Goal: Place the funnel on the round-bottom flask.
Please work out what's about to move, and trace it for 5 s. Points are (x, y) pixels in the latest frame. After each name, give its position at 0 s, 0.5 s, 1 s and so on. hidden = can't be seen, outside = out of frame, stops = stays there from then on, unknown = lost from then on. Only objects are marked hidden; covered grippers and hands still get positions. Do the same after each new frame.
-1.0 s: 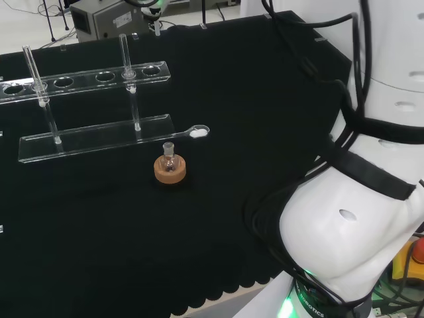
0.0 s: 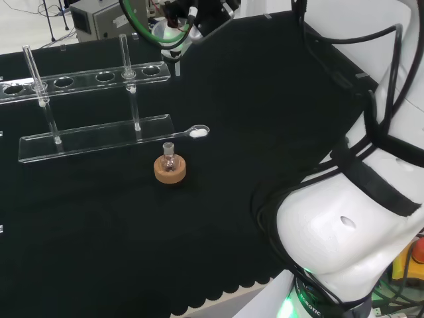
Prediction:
translucent plastic funnel: (174, 48) (176, 83) (175, 93) (173, 101) (178, 101) (164, 115) (161, 116) (162, 117) (163, 117) (166, 118) (166, 119)
robot's hand: (172, 40) (172, 79) (172, 87) (168, 94) (178, 94) (161, 109) (158, 109) (157, 112) (159, 109) (162, 111) (162, 112)

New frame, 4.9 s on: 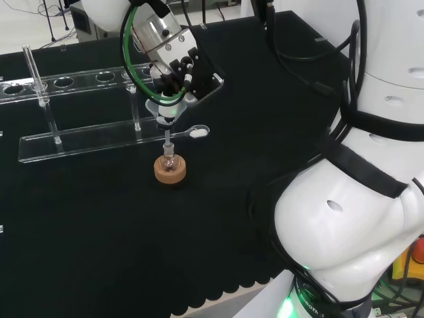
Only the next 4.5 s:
translucent plastic funnel: (166, 119) (166, 120) (167, 123) (167, 125) (168, 127) (169, 128) (169, 129) (172, 135) stops
robot's hand: (162, 112) (161, 113) (163, 116) (163, 119) (163, 121) (165, 123) (161, 119) (158, 119) (157, 111) (160, 95)

